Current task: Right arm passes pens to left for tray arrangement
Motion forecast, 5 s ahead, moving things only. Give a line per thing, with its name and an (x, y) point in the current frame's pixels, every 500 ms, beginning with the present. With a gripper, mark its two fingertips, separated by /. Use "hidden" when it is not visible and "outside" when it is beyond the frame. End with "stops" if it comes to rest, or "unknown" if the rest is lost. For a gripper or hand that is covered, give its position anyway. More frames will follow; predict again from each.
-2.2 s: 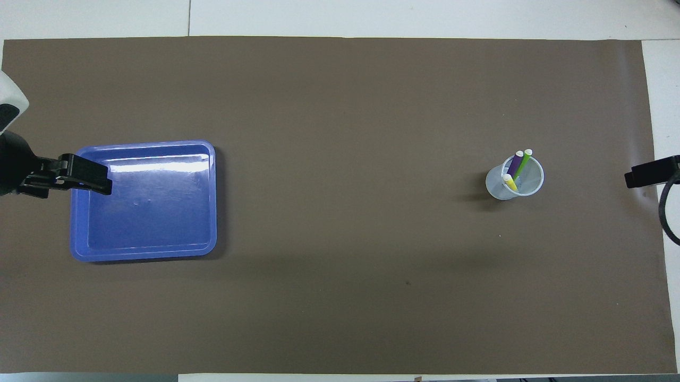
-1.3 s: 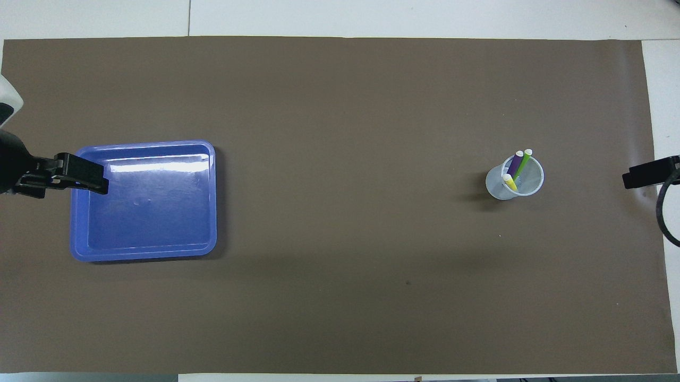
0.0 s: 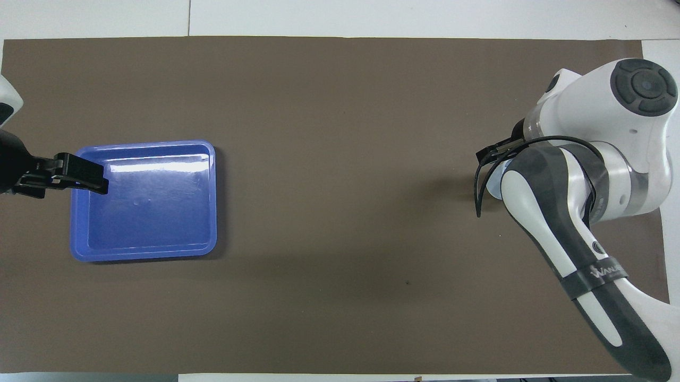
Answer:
yellow pen: hidden hidden hidden hidden (511, 186) (545, 162) (509, 166) (426, 161) (341, 162) (296, 176) (299, 174)
robot's left gripper: (101, 187)/(42, 191) (101, 187)/(42, 191) (97, 186)/(37, 191) (96, 186)/(36, 191) (95, 186)/(36, 191) (94, 186)/(34, 192) (117, 175)/(64, 202) (171, 128)/(154, 189) (216, 120)/(229, 179) (267, 130)/(275, 190) (285, 144)/(291, 202)
robot's right gripper: (519, 147)/(483, 159) (514, 164)/(489, 175) (515, 172)/(496, 181) (513, 175)/(497, 183) (510, 174)/(502, 178) (538, 158)/(531, 163) (550, 145)/(540, 150) (452, 148)/(443, 144) (360, 150)/(354, 141) (324, 183)/(318, 174) (328, 177)/(322, 168)

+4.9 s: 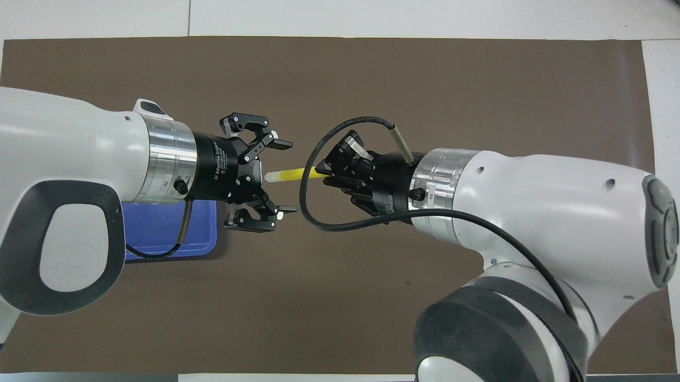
yellow pen: (299, 174) (299, 174) (299, 175) (299, 175) (299, 176) (296, 173) (269, 169) (218, 185) (185, 205) (174, 206) (174, 205)
robot's left gripper: (286, 147)/(290, 205) (294, 149)/(299, 203) (301, 157)/(305, 200) (304, 172)/(305, 182) (304, 172)/(305, 182) (301, 169)/(303, 180) (275, 154)/(276, 165) (218, 179)/(215, 187) (184, 200)/(178, 203) stops
robot's right gripper: (328, 177)/(321, 168) (328, 177)/(322, 168) (328, 177)/(322, 168) (329, 177)/(323, 168) (329, 177)/(323, 168) (331, 177)/(323, 165) (364, 194)/(332, 157) (454, 181)/(412, 177) (525, 136)/(497, 169) (534, 121)/(522, 154) (524, 136)/(515, 165)

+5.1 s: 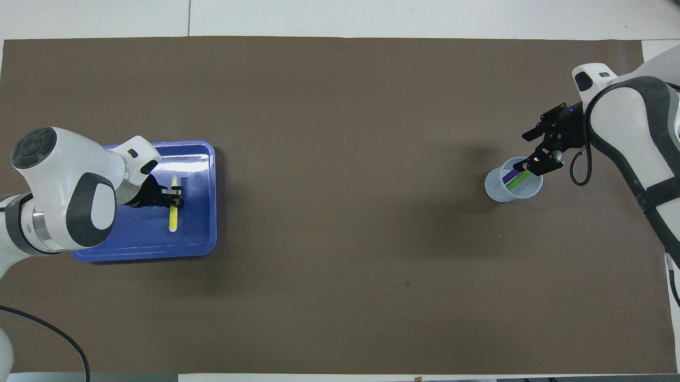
purple pen: (515, 172) (515, 172) (515, 172) (515, 172) (515, 170) (520, 171) (546, 176) (485, 180) (386, 178) (297, 173) (278, 172)
robot's left gripper: (180, 203)/(174, 203) (180, 204)/(174, 204) (188, 202)/(162, 204) (188, 202)/(161, 204) (187, 197)/(154, 201) (174, 181)/(134, 193) (173, 178)/(131, 205) (203, 162)/(183, 220) (264, 152)/(272, 214) (273, 145)/(290, 202) (291, 153)/(296, 214)
robot's right gripper: (524, 139)/(516, 167) (529, 149)/(522, 170) (527, 152)/(522, 169) (528, 153)/(523, 168) (526, 156)/(524, 164) (528, 156)/(526, 162) (574, 156)/(570, 163) (512, 170)/(505, 173) (407, 163)/(398, 160) (313, 164)/(305, 156) (303, 173)/(295, 165)

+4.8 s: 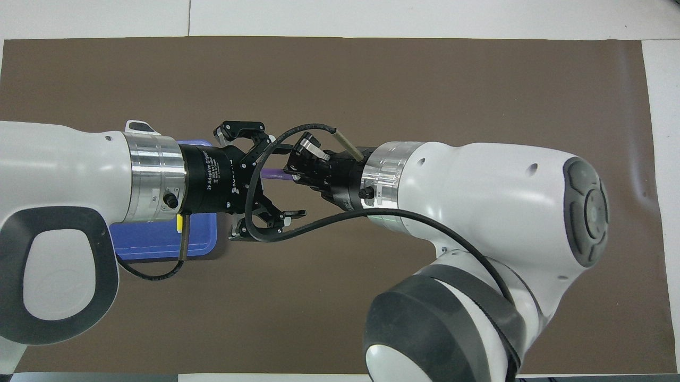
purple pen: (275, 174) (279, 172) (280, 173) (281, 171) (282, 170) (276, 167) (261, 160) (225, 164) (162, 202) (140, 217) (149, 215)
robot's left gripper: (288, 150)/(299, 210) (285, 151)/(289, 212) (270, 137)/(280, 192) (278, 149)/(283, 181) (283, 161)/(285, 173) (281, 158)/(282, 170) (270, 151)/(272, 162) (224, 156)/(224, 166) (158, 196)/(153, 202) (144, 211)/(137, 212) (153, 214)/(146, 215)
robot's right gripper: (298, 175)/(291, 168) (304, 174)/(296, 166) (304, 174)/(297, 167) (306, 173)/(298, 166) (309, 169)/(301, 161) (311, 172)/(299, 160) (356, 191)/(312, 162) (478, 162)/(437, 170) (541, 139)/(510, 170) (546, 137)/(524, 156) (536, 147)/(518, 163)

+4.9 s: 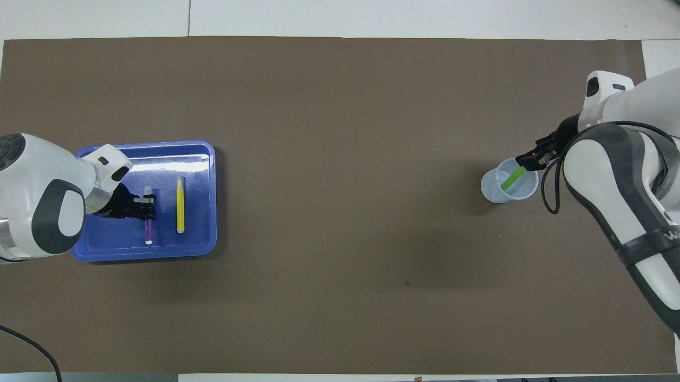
green pen: (514, 177) (514, 177) (514, 177) (514, 177) (514, 177) (512, 177) (513, 177) (524, 178) (545, 168) (507, 161) (376, 167)
robot's left gripper: (152, 214)/(145, 215) (155, 214)/(146, 215) (164, 211)/(131, 216) (159, 207)/(122, 212) (155, 186)/(115, 202) (177, 174)/(139, 209) (199, 179)/(166, 225) (204, 174)/(180, 228) (196, 165)/(180, 223) (189, 148)/(185, 210) (187, 140)/(195, 202)
robot's right gripper: (537, 145)/(518, 161) (531, 158)/(515, 171) (534, 158)/(518, 171) (533, 158)/(520, 169) (533, 155)/(520, 166) (529, 156)/(518, 167) (527, 159)/(521, 164) (529, 162)/(524, 167) (574, 145)/(568, 151) (544, 142)/(535, 146) (399, 152)/(389, 148)

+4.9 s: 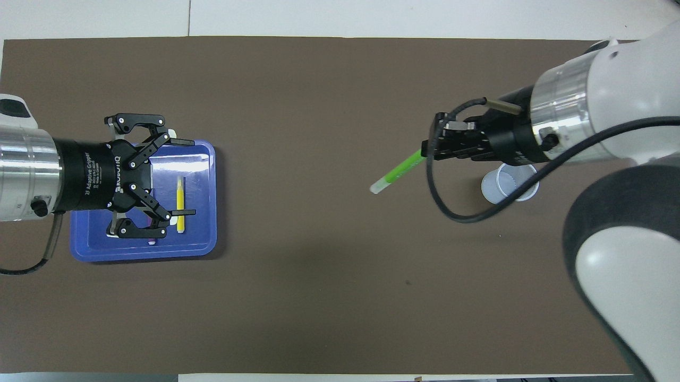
green pen: (401, 170) (313, 159) (284, 170) (280, 173) (282, 172) (284, 172) (288, 174) (280, 167) (228, 169) (154, 198) (124, 220)
robot's left gripper: (188, 145)/(190, 207) (199, 145)/(217, 202) (267, 164)/(283, 225) (260, 142)/(280, 198) (278, 149)/(295, 205) (283, 157)/(295, 194) (289, 169)/(292, 180) (280, 163)/(283, 174) (226, 152)/(227, 163) (150, 190)/(147, 198) (128, 213)/(121, 215)
robot's right gripper: (433, 152)/(423, 150) (348, 153)/(340, 146) (318, 174)/(311, 167) (322, 174)/(314, 166) (322, 174)/(315, 166) (323, 173)/(316, 165) (324, 171)/(317, 163) (334, 180)/(311, 156) (440, 183)/(392, 169) (582, 186)/(527, 184) (619, 187)/(564, 187)

